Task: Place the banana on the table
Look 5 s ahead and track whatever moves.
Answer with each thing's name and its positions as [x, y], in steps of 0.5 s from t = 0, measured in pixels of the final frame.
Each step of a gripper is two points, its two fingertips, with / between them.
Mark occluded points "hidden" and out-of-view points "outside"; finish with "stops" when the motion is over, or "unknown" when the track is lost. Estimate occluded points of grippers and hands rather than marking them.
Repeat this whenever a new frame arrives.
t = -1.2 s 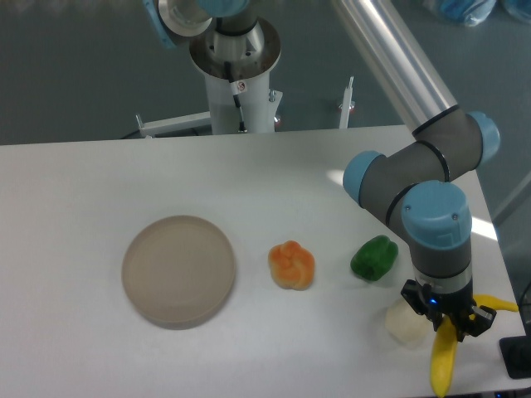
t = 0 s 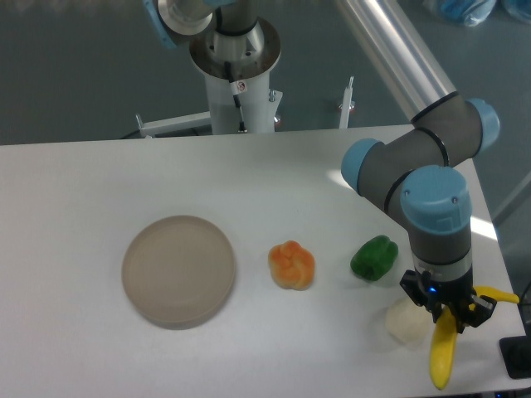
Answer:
yellow banana: [455, 328] [437, 274] [405, 205] [365, 167] [335, 170] [328, 183] [326, 189] [325, 191] [325, 192] [325, 193] [325, 198]
gripper: [460, 327]/[443, 320] [444, 278]/[428, 272] [411, 206]/[397, 199] [363, 164]/[354, 155] [334, 168]/[325, 159] [330, 183]/[321, 175] [327, 190]/[318, 182] [327, 190]/[318, 182] [327, 191]/[318, 183] [327, 192]/[318, 183] [332, 195]/[319, 182]

